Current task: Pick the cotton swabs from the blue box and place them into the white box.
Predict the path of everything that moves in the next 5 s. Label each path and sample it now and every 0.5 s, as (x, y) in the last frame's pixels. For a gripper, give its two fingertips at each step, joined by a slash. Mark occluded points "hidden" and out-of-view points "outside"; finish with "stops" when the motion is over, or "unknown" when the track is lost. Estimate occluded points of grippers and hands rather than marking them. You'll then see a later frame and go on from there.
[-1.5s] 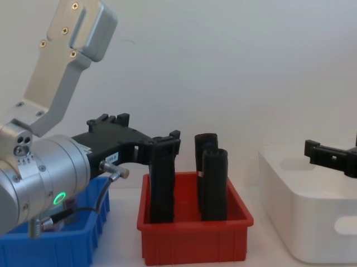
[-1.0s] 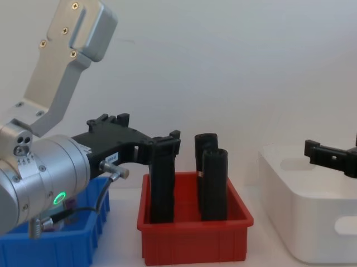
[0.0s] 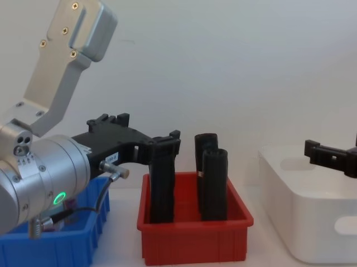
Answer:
clear swab jar with light blue lid: (49, 222) (49, 222) (49, 222) (49, 222) (49, 222) (49, 222) (49, 222) (49, 221) (53, 208) (69, 177) (99, 149)
left gripper: (176, 136)/(124, 119) (167, 140)/(115, 124) (158, 144)/(106, 129) (130, 156)/(83, 143) (97, 174)/(52, 163) (79, 190)/(37, 181) (71, 201)/(38, 195) (67, 203)/(38, 199) (70, 188)/(43, 184) (87, 154)/(59, 149) (117, 124)/(91, 120)

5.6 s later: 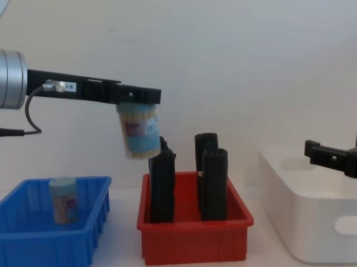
clear swab jar with light blue lid: (139, 127) (156, 118) (160, 115) (162, 114) (162, 114) (162, 114) (162, 114) (162, 114) (191, 115) (238, 115) (285, 116)
left gripper: (157, 96)/(133, 96) (174, 85)/(152, 86) (179, 81)/(157, 83) (181, 80)/(159, 82) (181, 80)/(159, 82) (181, 80)/(159, 82) (181, 80)/(159, 82) (184, 80)/(154, 79) (185, 80)/(151, 78) stops
right gripper: (309, 147)/(356, 139) (297, 147)/(348, 137) (254, 146)/(301, 131) (205, 149)/(248, 130) (176, 149)/(218, 128) (156, 143)/(197, 124) (146, 138)/(183, 123) (145, 137)/(179, 123) (173, 137)/(207, 124) (219, 136)/(253, 125) (266, 135)/(299, 126)

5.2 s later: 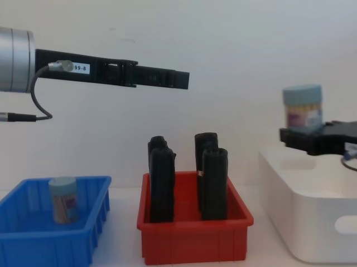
clear swab jar with light blue lid: (303, 116) (330, 186) (347, 228) (349, 227) (351, 226) stops
left gripper: (185, 80)/(148, 77) (185, 80)/(148, 77) (185, 82)/(148, 79) (186, 88)/(148, 83) (186, 94)/(148, 88) (186, 105)/(146, 96) (184, 123)/(141, 108) (181, 130)/(134, 114) (178, 134)/(127, 118) (176, 136)/(124, 119) (176, 136)/(124, 119)
right gripper: (284, 135)/(317, 126) (312, 162)/(342, 153) (329, 172)/(356, 164) (330, 160)/(356, 151) (332, 148)/(356, 139) (327, 142)/(356, 134) (314, 147)/(356, 139) (310, 148)/(356, 139) (309, 148)/(356, 139) (303, 149)/(351, 139) (294, 151)/(341, 140)

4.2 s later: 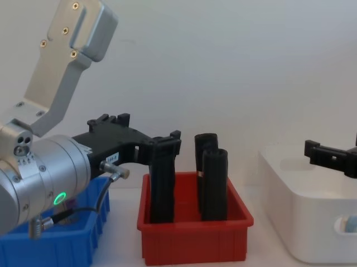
black roll of bags: (214, 190) (214, 190) (214, 190) (214, 190) (214, 190) (214, 190) (214, 190) (214, 190) (214, 177) (225, 140) (261, 107)
right gripper: (309, 147)/(356, 139) (300, 150)/(347, 140) (290, 152)/(337, 140) (276, 155)/(321, 142) (242, 161)/(283, 146) (216, 171)/(253, 153) (206, 174)/(237, 158) (202, 173)/(225, 161) (202, 159)/(224, 148) (216, 115)/(239, 107) (252, 81)/(276, 74)

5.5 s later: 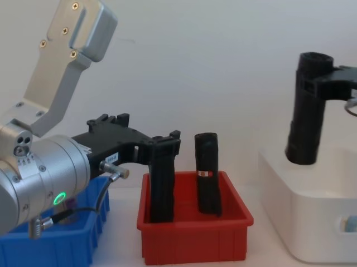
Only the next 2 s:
black roll of bags: (309, 108) (327, 133) (336, 184) (343, 225) (343, 225)
right gripper: (301, 80)/(326, 73) (318, 106)/(343, 97) (308, 112)/(344, 102) (301, 117)/(345, 105) (302, 115)/(346, 103)

